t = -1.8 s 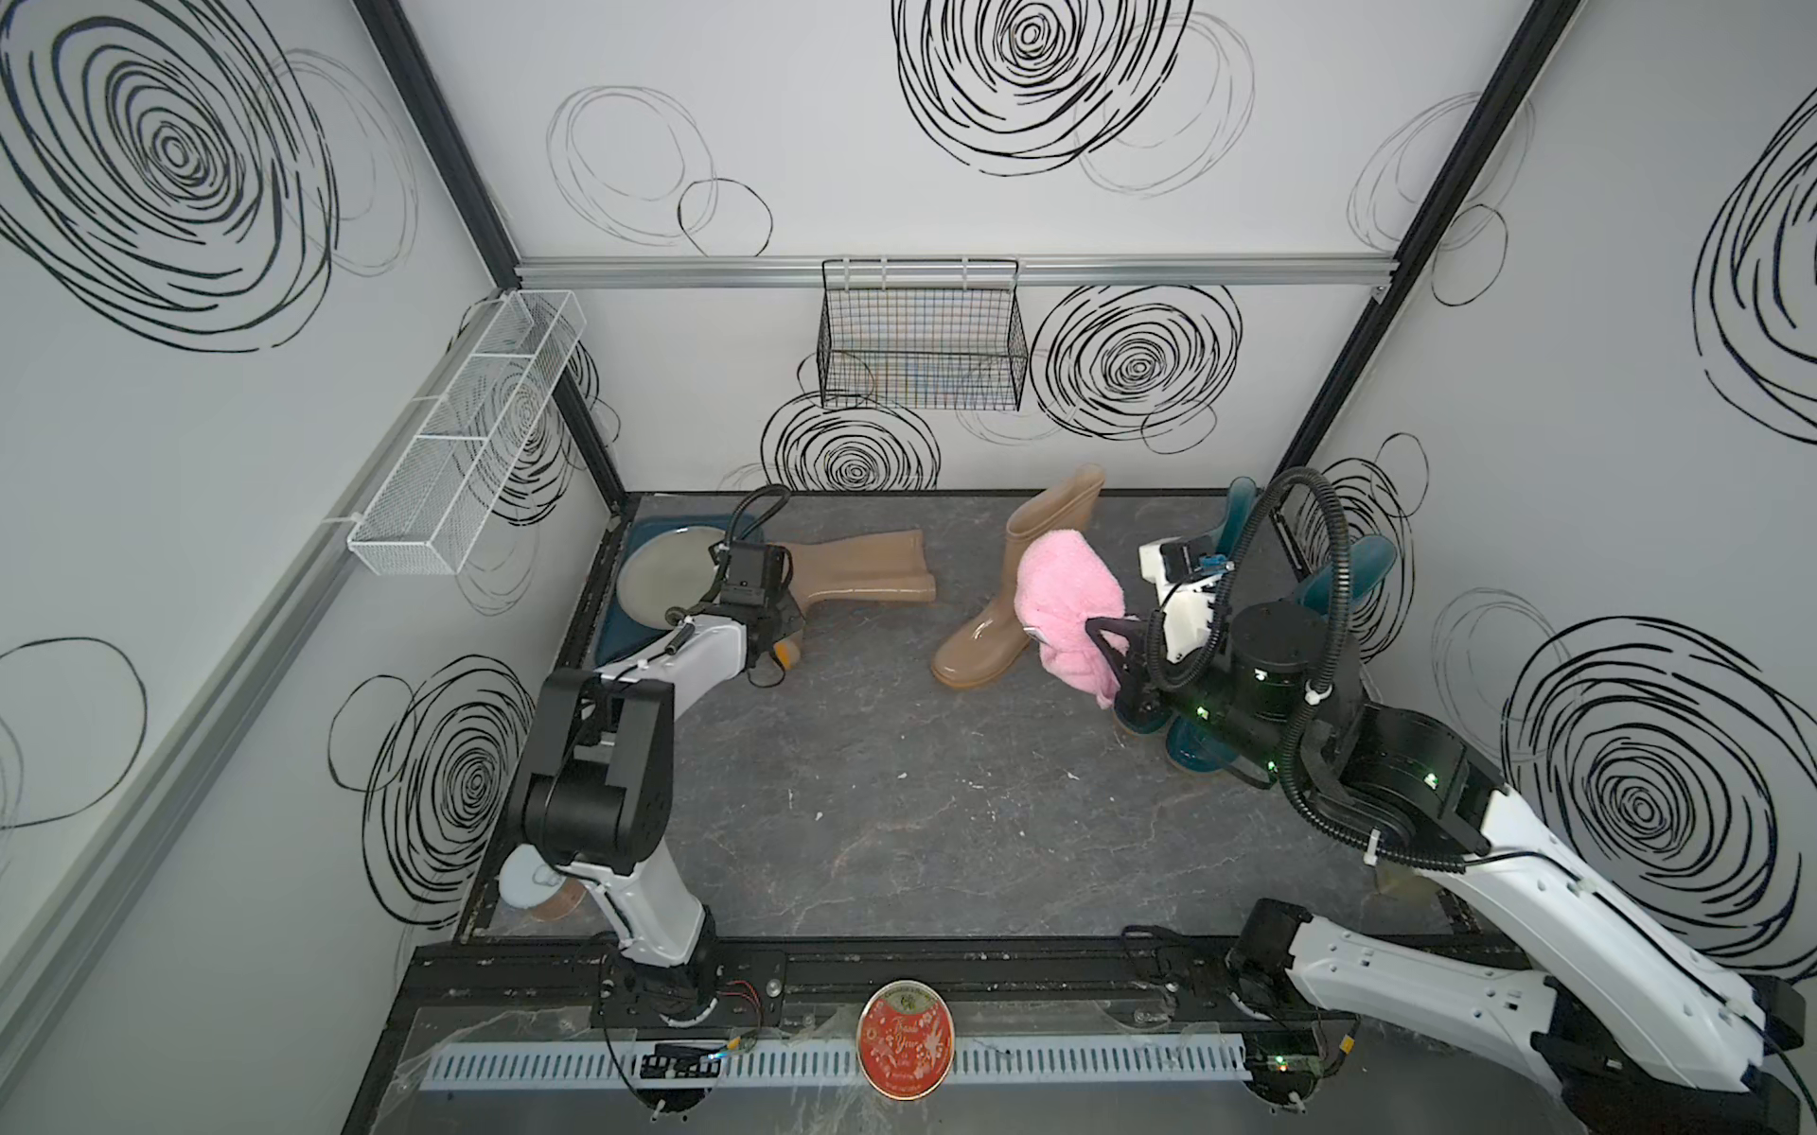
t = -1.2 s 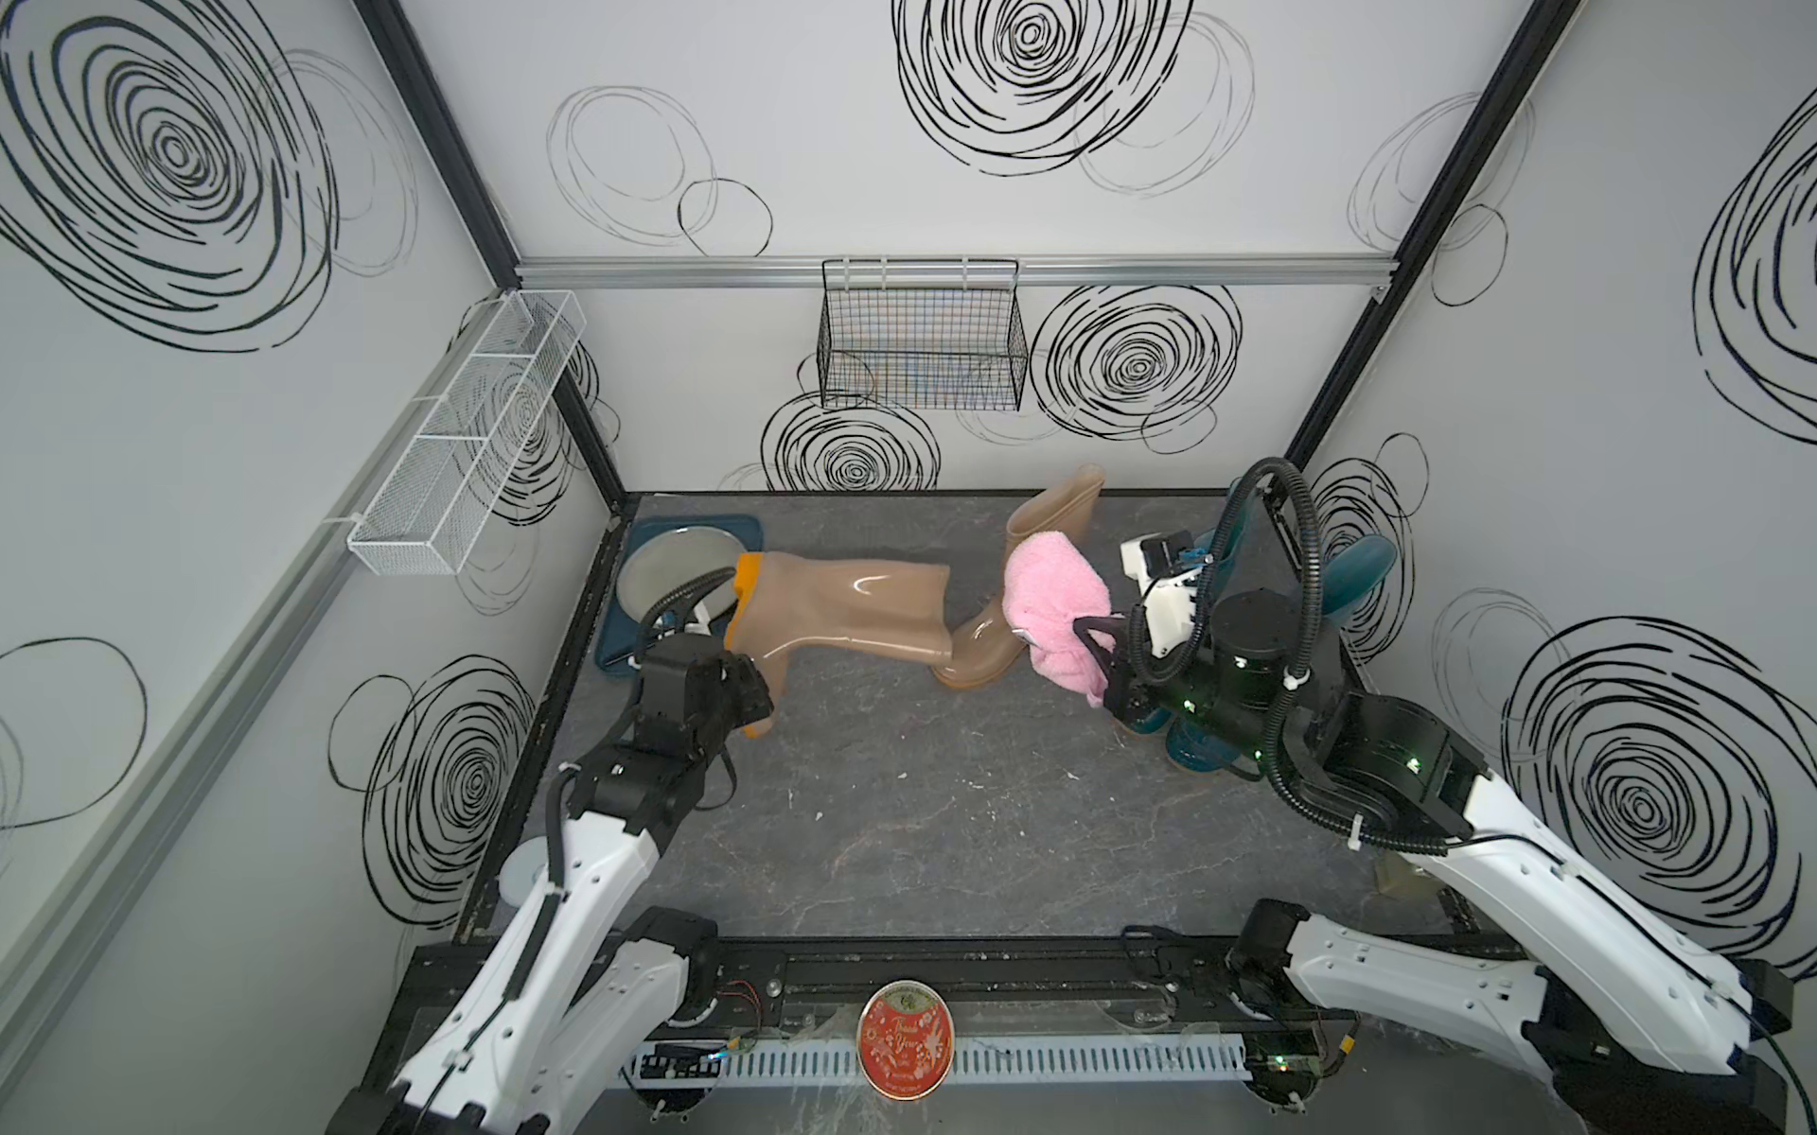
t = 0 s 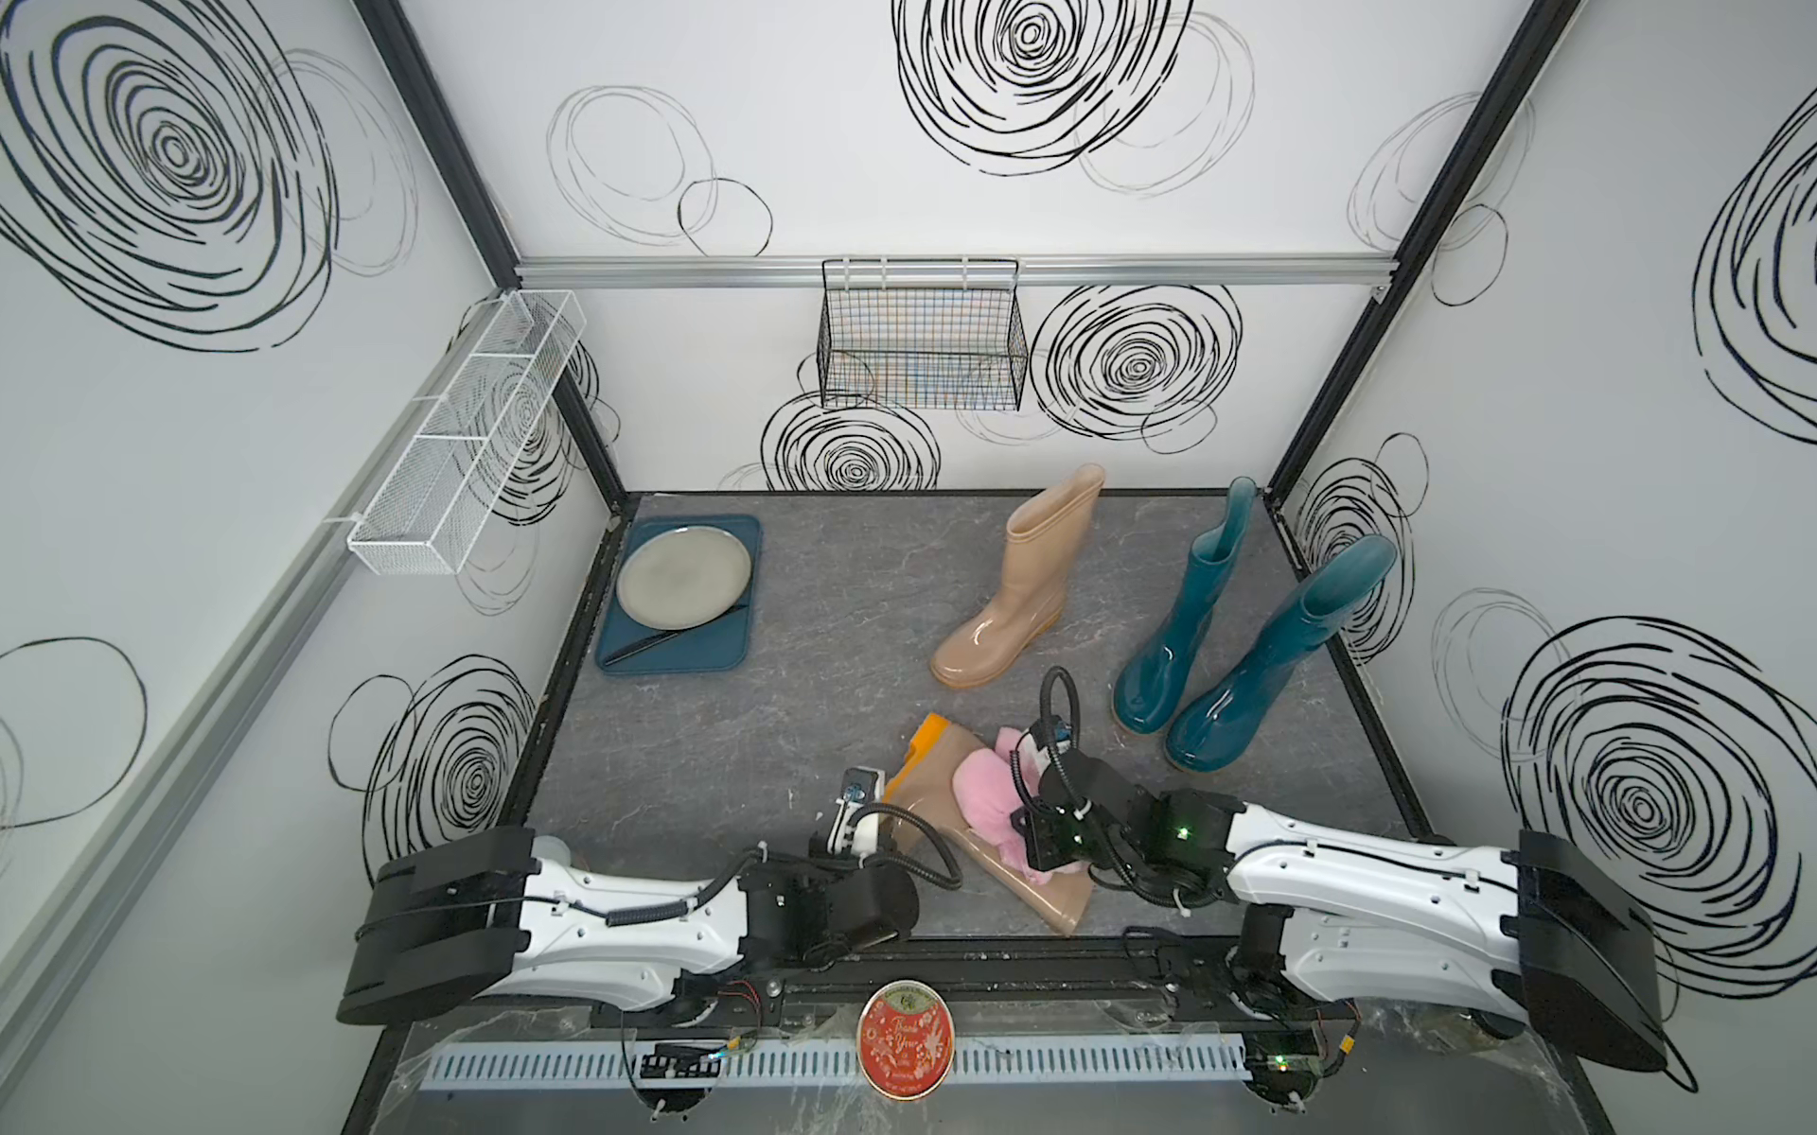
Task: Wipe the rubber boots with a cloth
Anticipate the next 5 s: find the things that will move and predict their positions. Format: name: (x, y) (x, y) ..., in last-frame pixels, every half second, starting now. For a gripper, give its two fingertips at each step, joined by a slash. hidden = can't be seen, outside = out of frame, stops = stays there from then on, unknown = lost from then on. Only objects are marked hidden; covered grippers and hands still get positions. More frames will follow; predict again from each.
tan rubber boot with orange sole: (985, 826) (995, 826) (997, 829) (996, 829) (996, 829) (991, 830) (965, 856) (951, 874) (951, 874) (954, 856) (959, 806)
pink cloth: (999, 794) (975, 746) (976, 725) (962, 727) (970, 740) (955, 758) (916, 808) (924, 817) (942, 792) (933, 778) (920, 822)
left gripper: (889, 817)/(914, 840) (883, 823)/(908, 845) (877, 829)/(903, 851) (872, 828)/(898, 850) (874, 825)/(899, 847) (876, 820)/(903, 844) (859, 817)/(884, 844) (854, 815)/(874, 844) (857, 833)/(879, 858) (861, 814)/(883, 841) (874, 775)/(885, 812)
right gripper: (1011, 812)/(1011, 829) (979, 745)/(980, 762) (982, 723)/(982, 740) (966, 722)/(966, 739) (969, 738)/(971, 755) (952, 758)/(955, 775) (908, 813)/(913, 830) (922, 813)/(927, 830) (946, 782)/(952, 799) (946, 773)/(951, 790) (912, 824)/(918, 841)

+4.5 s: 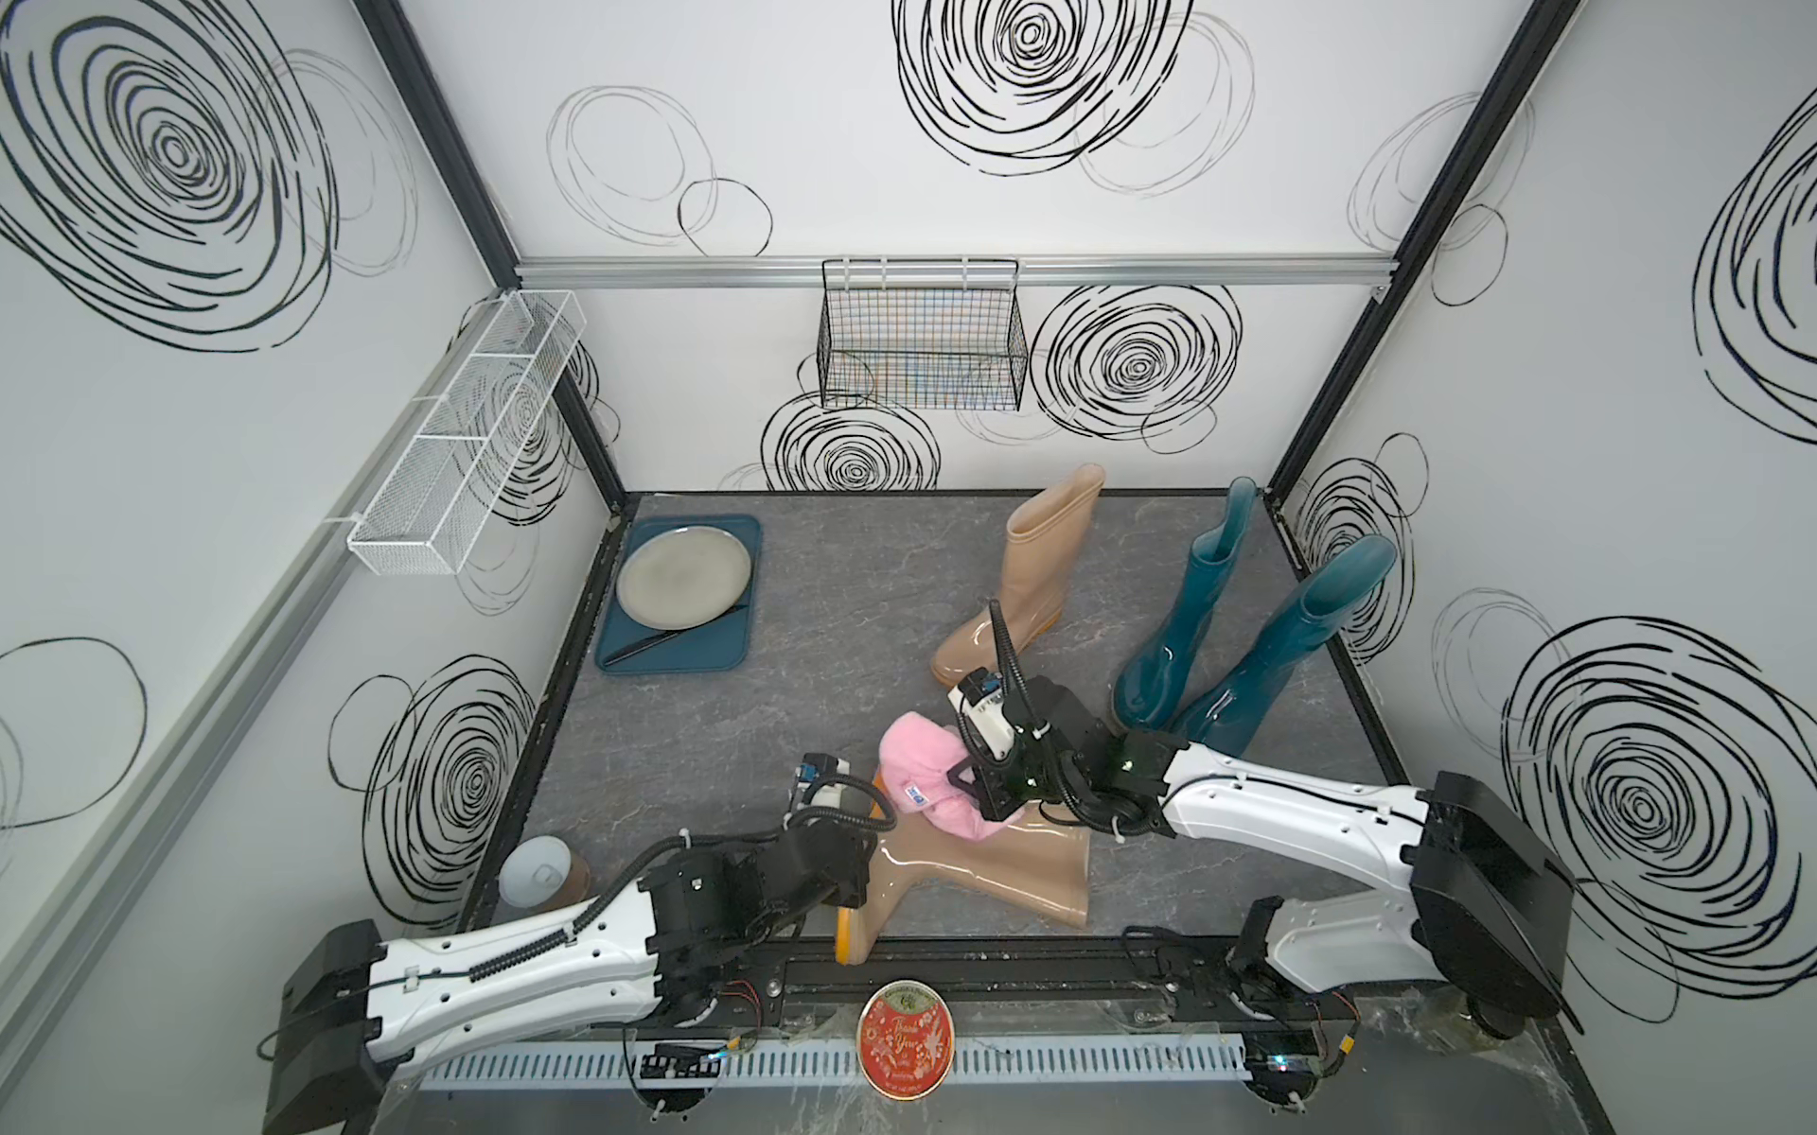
tan rubber boot with orange sole: (954, 860) (960, 806) stops
pink cloth: (934, 775) (920, 823) (928, 809) (924, 806) (926, 802) (953, 797) (963, 795) (999, 790) (961, 792) (964, 806) (1092, 758)
left gripper: (860, 817)/(883, 843) (875, 775)/(886, 812) (863, 780)/(872, 817) (857, 779)/(864, 816) (853, 778)/(859, 815) (862, 780)/(865, 817) (872, 778)/(875, 815) (875, 777)/(877, 814) (876, 777)/(879, 814) (879, 776)/(882, 813) (948, 812)/(952, 848)
right gripper: (948, 769)/(954, 786) (911, 826)/(917, 843) (920, 794)/(926, 812) (921, 788)/(927, 805) (929, 783)/(934, 800) (956, 782)/(959, 799) (966, 776)/(969, 793) (1007, 775)/(1010, 792) (964, 777)/(968, 794) (964, 794)/(968, 812) (1100, 753)/(1103, 772)

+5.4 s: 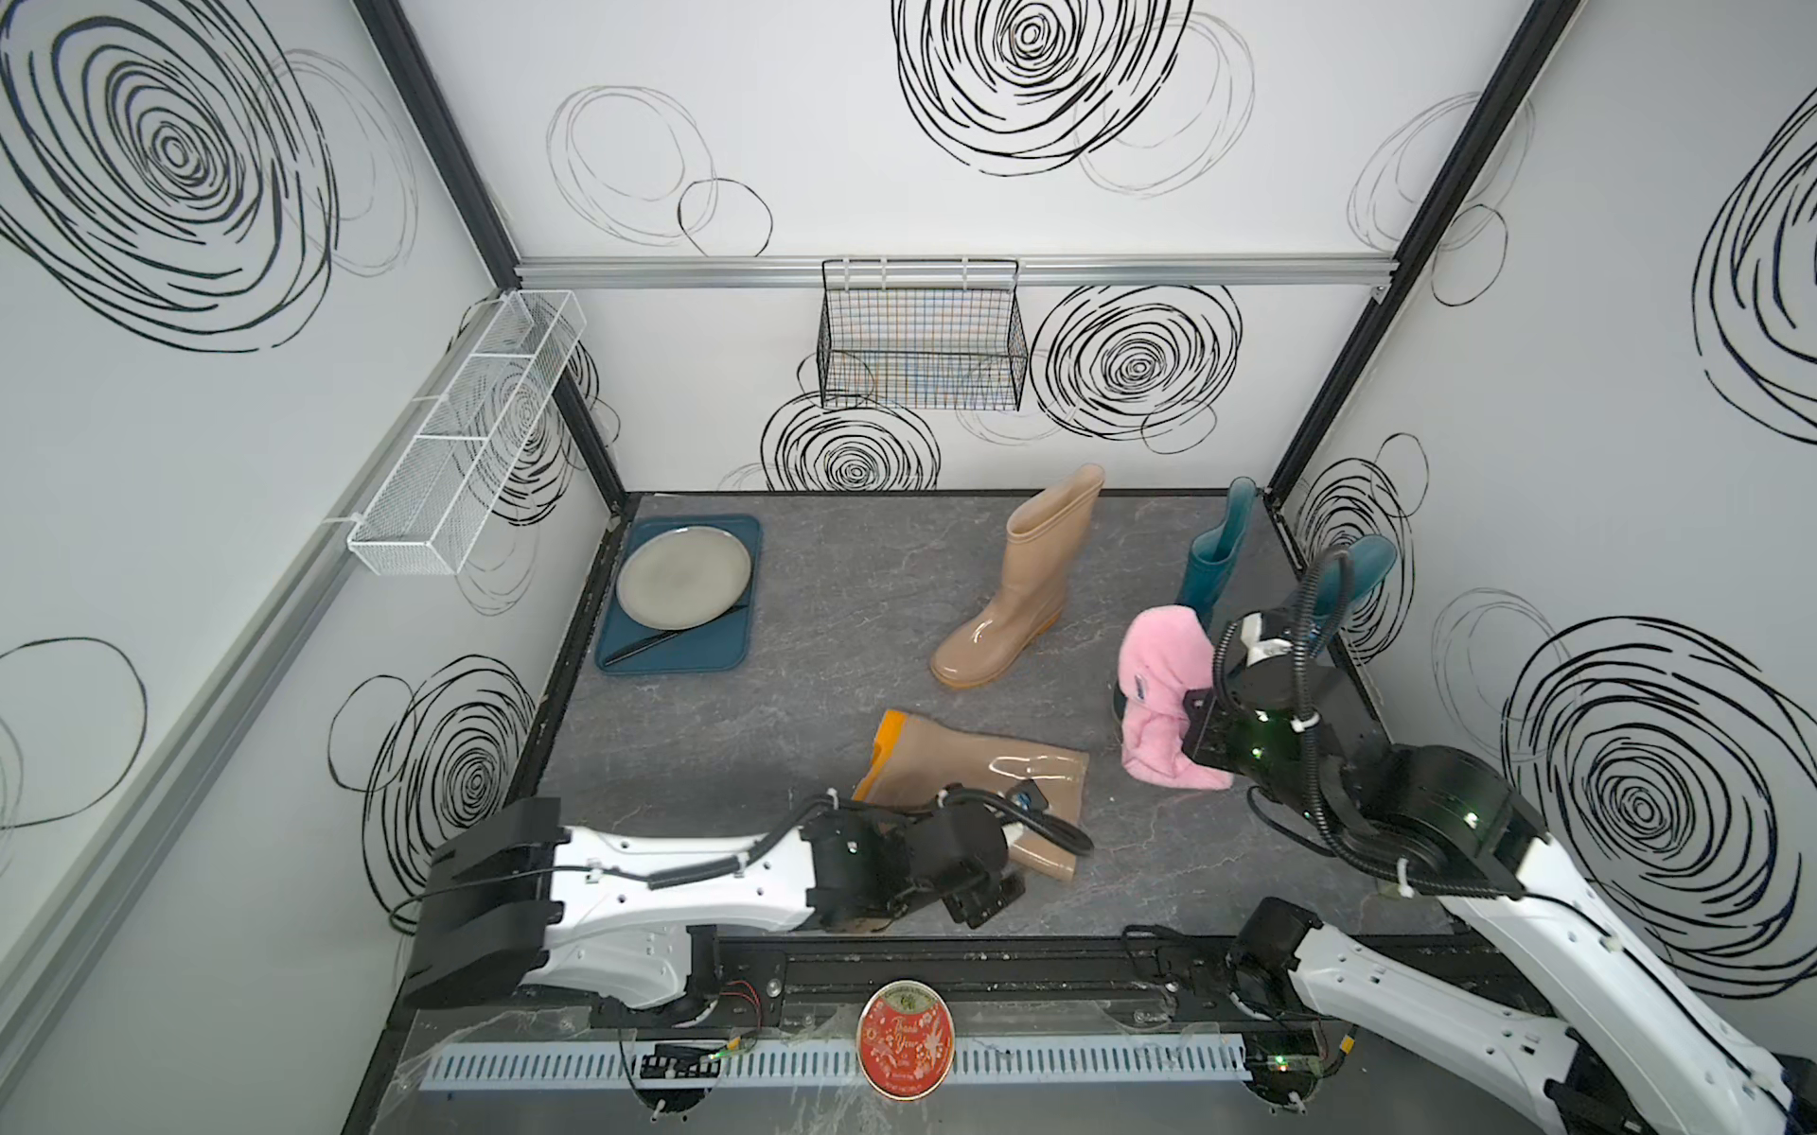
tan rubber boot with orange sole: (960, 797) (957, 790) (954, 782) (1053, 775) (1031, 775) (1004, 782) (986, 790) (971, 797) stops
pink cloth: (1170, 698) (1210, 702) (1250, 706) (1244, 701) (1142, 723) (1090, 734) (1054, 739) (1031, 745) (1029, 771) (944, 844) (989, 792)
left gripper: (1016, 848)/(1022, 885) (1049, 828)/(1054, 869) (1081, 807)/(1087, 852) (1054, 738)/(1071, 773) (960, 735)/(980, 764) (921, 742)/(940, 767) (896, 748)/(916, 768) (877, 751)/(897, 768) stops
right gripper: (1184, 698)/(1187, 718) (1225, 703)/(1231, 722) (1267, 708)/(1275, 726) (1264, 702)/(1270, 719) (1158, 721)/(1166, 738) (1103, 731)/(1110, 748) (1066, 736)/(1071, 753) (1043, 742)/(1046, 759) (1045, 770)/(1049, 787) (958, 845)/(964, 862) (1002, 783)/(1008, 800)

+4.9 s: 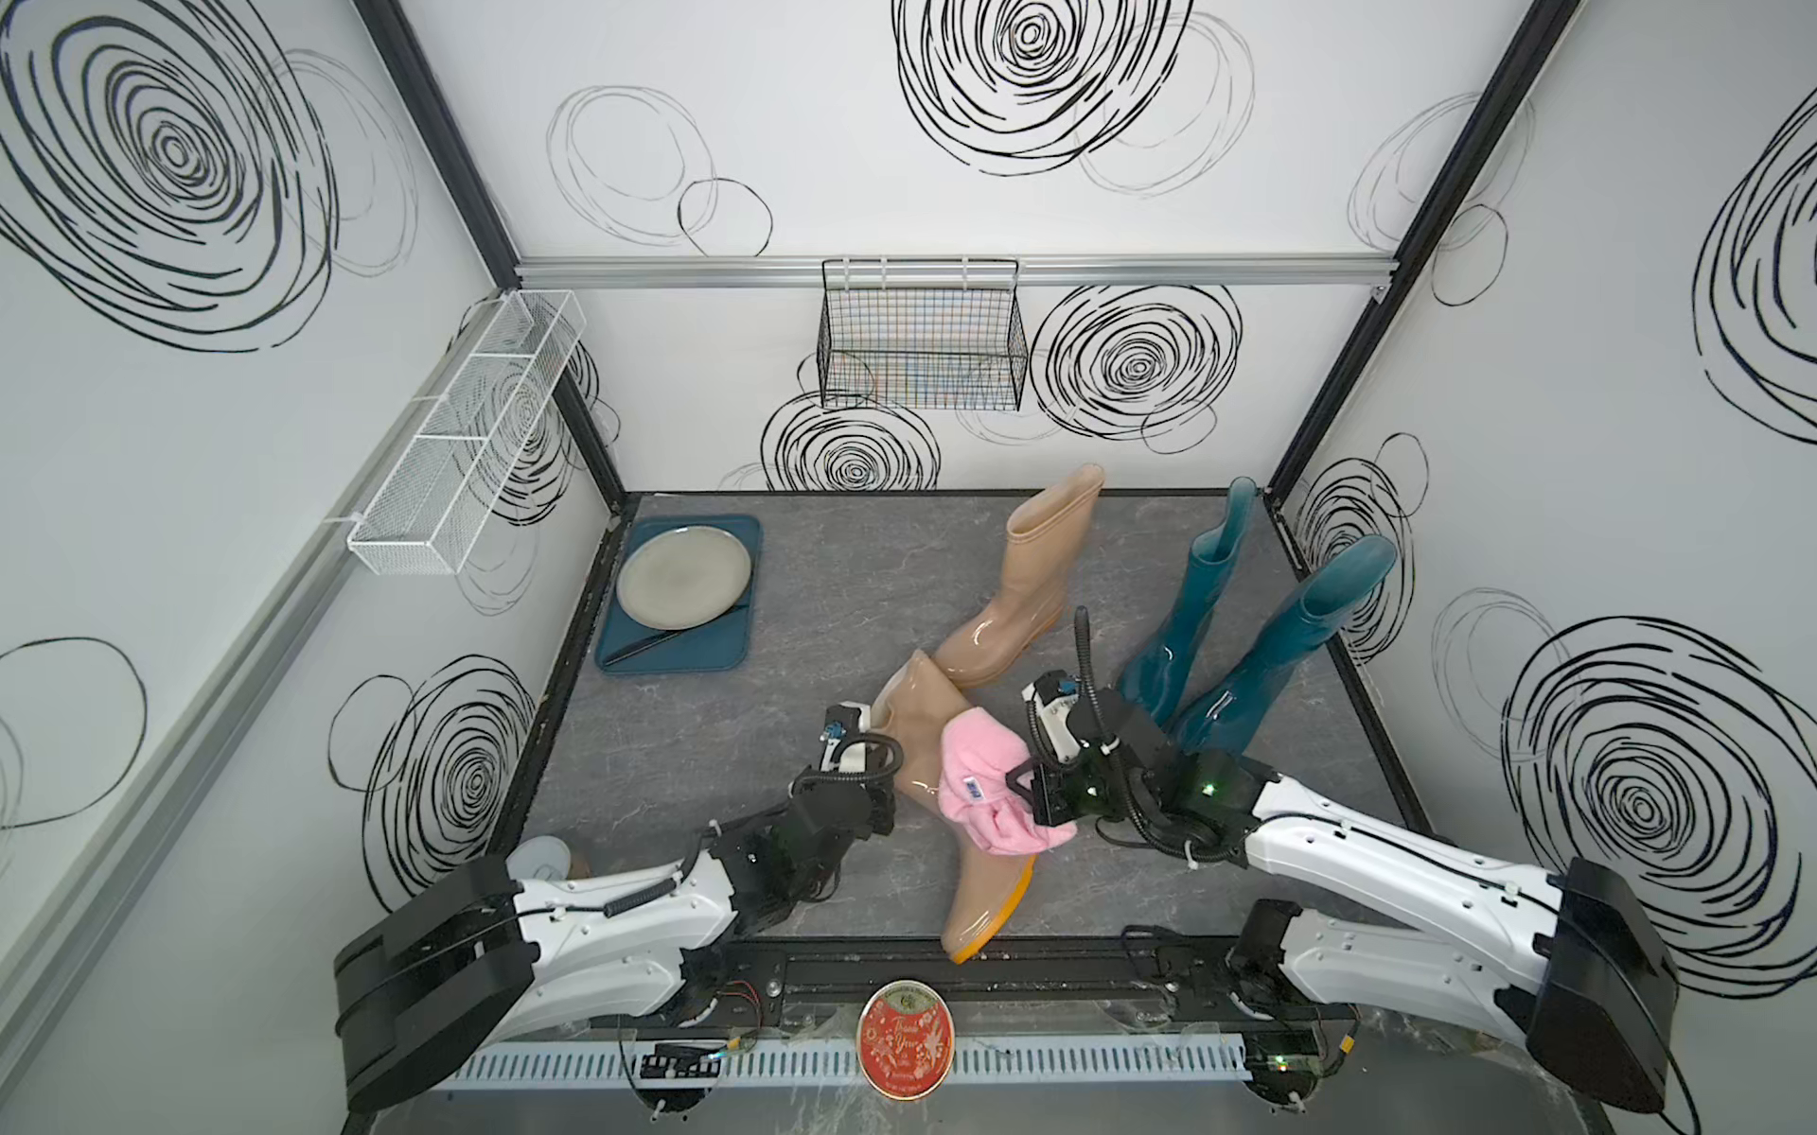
pink cloth: (994, 783) (975, 807) (941, 762) (942, 720) (949, 695) (934, 662) (981, 692) (993, 724) (945, 681) (955, 713) (956, 741)
right gripper: (1008, 775)/(1014, 792) (988, 797)/(994, 814) (948, 746)/(954, 763) (950, 709)/(954, 726) (963, 691)/(966, 708) (953, 657)/(956, 674) (1004, 700)/(1006, 717) (1008, 725)/(1011, 742) (965, 678)/(968, 695) (969, 718)/(973, 735) (964, 753)/(970, 770)

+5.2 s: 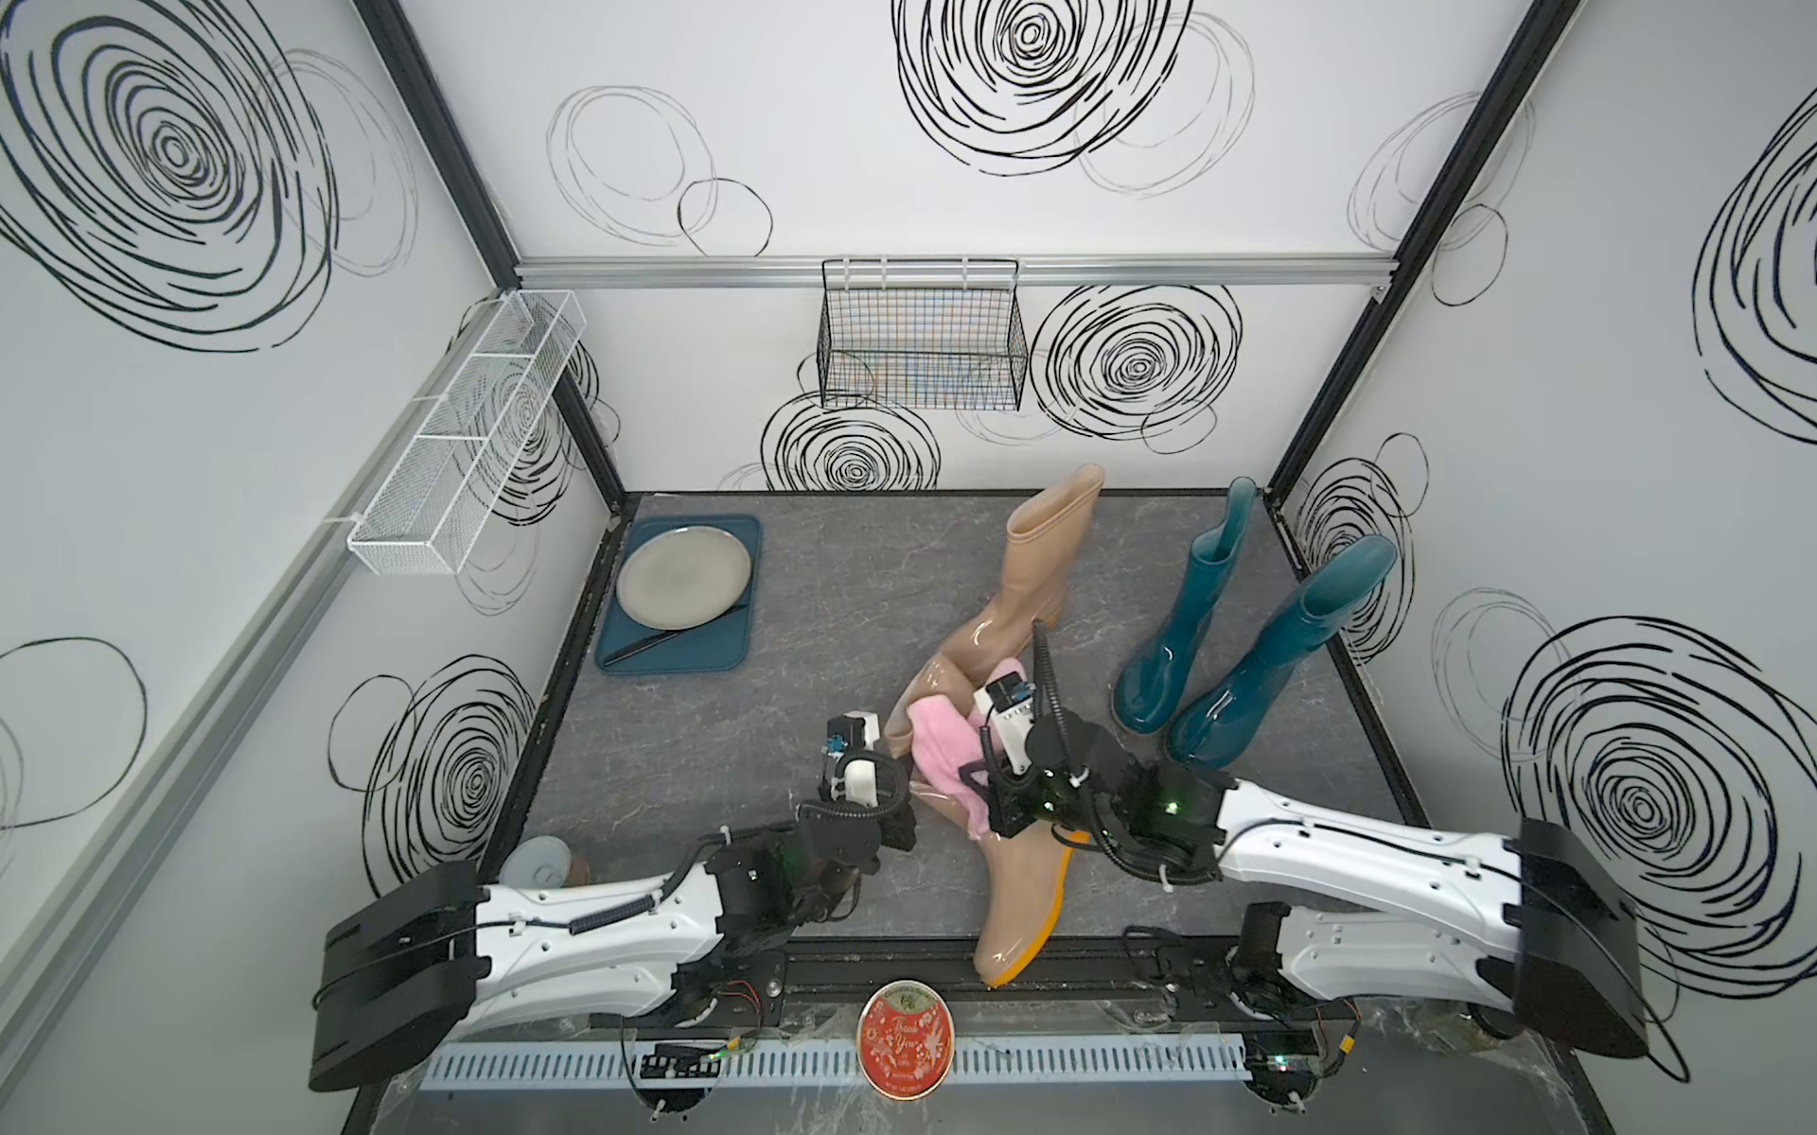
pink cloth: (957, 752) (939, 789) (938, 863) (929, 914) (993, 788) (1046, 753) (1055, 748) (1028, 725) (958, 679) (966, 731) (958, 743)
right gripper: (962, 766)/(968, 783) (932, 805)/(937, 822) (952, 865)/(958, 882) (946, 907)/(954, 922) (1012, 773)/(1018, 790) (1063, 751)/(1066, 768) (1072, 746)/(1075, 763) (1040, 722)/(1042, 739) (955, 677)/(960, 694) (968, 745)/(973, 762) (957, 749)/(962, 766)

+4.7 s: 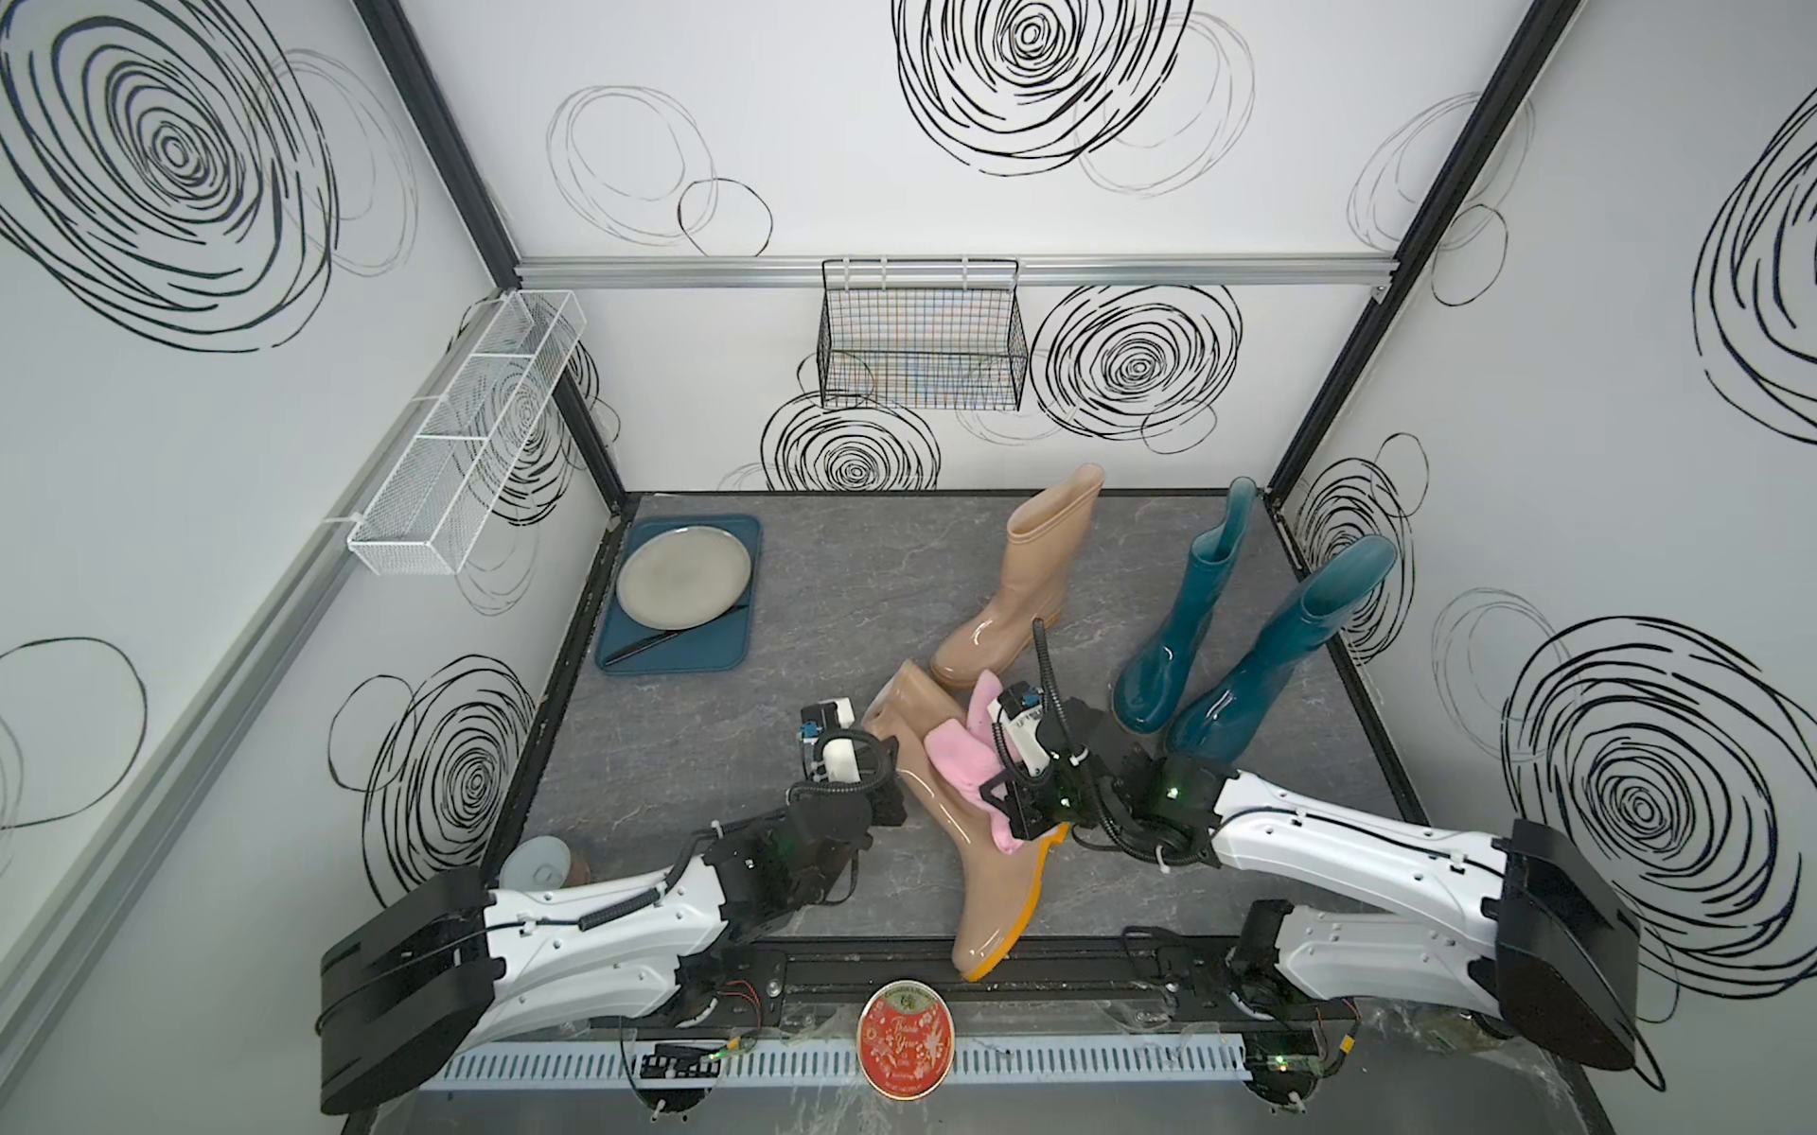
tan rubber boot with orange sole: (971, 803) (971, 803) (971, 803) (968, 798) (963, 779) (941, 724) (885, 663) (894, 606) (903, 576) stops
pink cloth: (977, 760) (945, 732) (936, 827) (940, 843) (977, 811) (1087, 696) (1064, 709) (1028, 735) (991, 747) (979, 752) (971, 755)
left gripper: (872, 735)/(897, 749) (875, 735)/(900, 749) (875, 737)/(900, 751) (875, 736)/(900, 750) (877, 715)/(903, 729) (888, 667)/(916, 681) (869, 604)/(894, 616) (873, 540)/(896, 552) (881, 511)/(904, 522) stops
right gripper: (982, 783)/(988, 800) (940, 726)/(945, 743) (949, 833)/(955, 850) (935, 834)/(941, 851) (993, 817)/(1001, 834) (1096, 708)/(1104, 725) (1072, 720)/(1078, 737) (1037, 743)/(1045, 760) (1002, 753)/(1011, 770) (990, 756)/(996, 773) (982, 758)/(988, 775)

